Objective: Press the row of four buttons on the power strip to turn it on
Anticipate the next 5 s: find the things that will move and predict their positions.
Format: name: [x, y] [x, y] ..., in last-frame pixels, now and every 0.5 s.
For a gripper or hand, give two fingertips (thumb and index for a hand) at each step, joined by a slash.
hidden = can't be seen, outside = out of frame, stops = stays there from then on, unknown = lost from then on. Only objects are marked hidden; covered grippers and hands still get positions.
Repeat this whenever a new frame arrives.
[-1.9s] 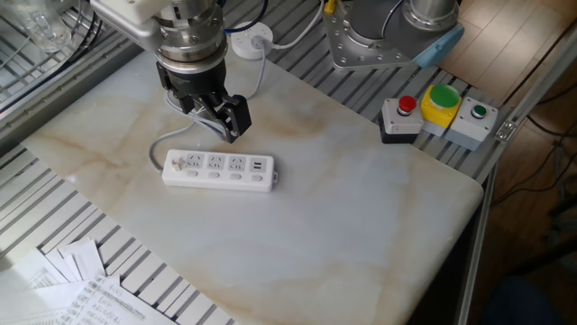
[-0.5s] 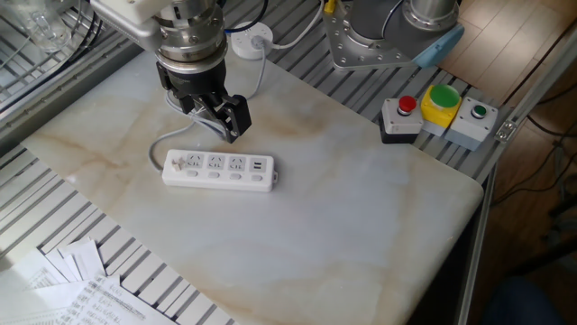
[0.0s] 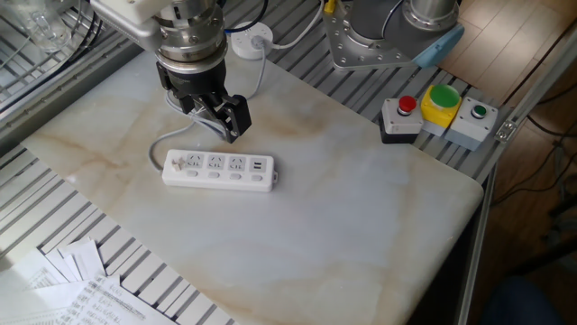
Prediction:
white power strip: [219, 171] [219, 171] [219, 171] [219, 171] [219, 171] [219, 171] [219, 171] [218, 171] [218, 171] [205, 186] [192, 201]
small beige plastic piece: [178, 163] [178, 163] [178, 163] [178, 163] [178, 163] [178, 163] [178, 163] [177, 164] [176, 164] [167, 169] [159, 173]
human hand: outside outside outside outside outside outside [429, 287]/[426, 268] [364, 251]/[365, 226] [299, 215]/[304, 183] [258, 209]/[256, 179] [258, 235]/[238, 209]
gripper: [232, 136]/[192, 109] [232, 135]/[192, 109] [187, 133]/[187, 133] [180, 130]/[179, 130] [185, 133]/[184, 133] [175, 130]/[174, 130] [176, 118]/[175, 118] [179, 113]/[178, 113] [181, 143]/[180, 143] [189, 157]/[188, 157] [185, 166]/[184, 166]

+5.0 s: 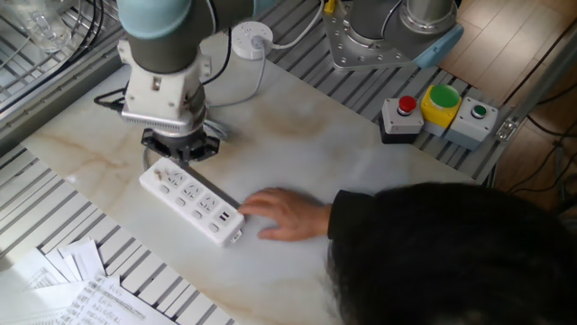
human hand: [258, 235]/[238, 209] [261, 246]/[234, 221] [261, 250]/[232, 227] [260, 249]/[232, 228] [256, 250]/[230, 230] [245, 267]/[218, 248] [238, 274]/[211, 255] [237, 259]/[216, 239] stops
gripper: [187, 164]/[186, 164] [174, 175]/[173, 175] [183, 175]/[183, 175] [187, 175]/[187, 175] [171, 187]/[170, 187] [163, 187]/[163, 188] [161, 191]/[160, 191] [164, 190]/[163, 190] [164, 185]/[163, 185] stops

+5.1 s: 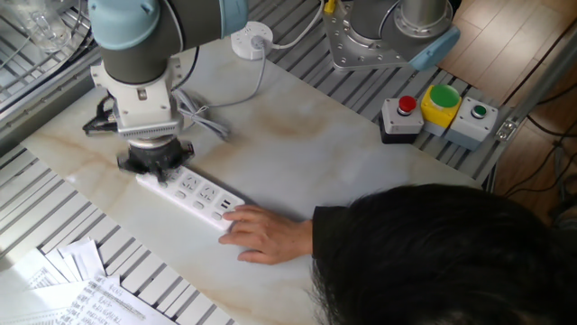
white power strip: [190, 193] [190, 193] [190, 193] [190, 193] [191, 193] [190, 190] [180, 185] [178, 184] [178, 184] [178, 184] [179, 179]
human hand: [237, 257]/[218, 240] [237, 257]/[218, 240] [237, 257]/[218, 240] [238, 257]/[219, 240] [238, 257]/[219, 240] [238, 255]/[218, 237] [238, 245]/[216, 223] [236, 238]/[223, 221] [237, 237]/[222, 217] [237, 237]/[221, 217] [235, 240]/[215, 219]
gripper: [163, 179]/[162, 179] [165, 179]/[164, 179] [164, 187]/[163, 187] [163, 187]/[162, 187] [164, 188]/[163, 188] [167, 180]/[167, 180] [172, 185]/[172, 185] [173, 189]/[172, 189] [168, 186]/[168, 186] [168, 189]/[167, 189] [171, 179]/[170, 179]

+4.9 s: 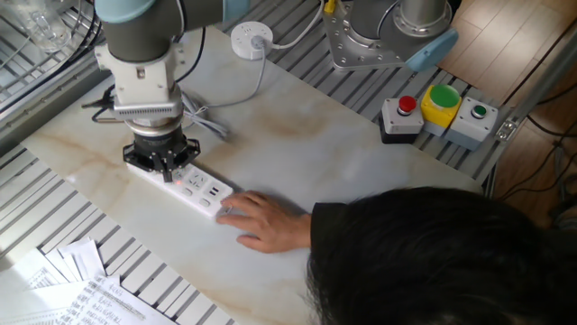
small beige plastic piece: hidden hidden hidden hidden [142, 152] [145, 151] [152, 157] stops
human hand: [237, 239]/[216, 219] [229, 242]/[208, 219] [225, 242]/[204, 218] [224, 240]/[203, 216] [224, 238]/[202, 215] [224, 242]/[206, 216] [234, 249]/[214, 222] [272, 260]/[271, 247] [283, 270]/[286, 257] stops
gripper: [171, 179]/[170, 179] [175, 185]/[175, 185] [179, 192]/[178, 192] [181, 192]/[181, 192] [185, 190]/[185, 190] [189, 185]/[189, 185] [197, 192]/[197, 192] [204, 197]/[203, 197] [213, 205]/[213, 205] [216, 211]/[215, 211] [215, 211]/[214, 211]

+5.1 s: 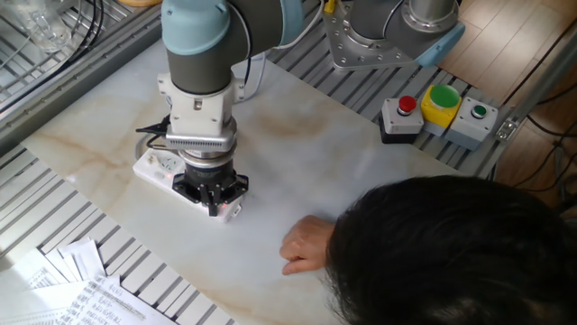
white power strip: [188, 183] [187, 182] [196, 162] stops
small beige plastic piece: [152, 159] [150, 158] [103, 223] stops
gripper: [214, 211]/[214, 211] [214, 211]/[213, 211] [209, 202]/[209, 202] [213, 189]/[212, 189] [229, 177]/[228, 177] [233, 173]/[232, 173] [234, 176]/[233, 176] [229, 167]/[229, 167] [210, 149]/[209, 149] [196, 159]/[196, 159] [186, 174]/[186, 174]

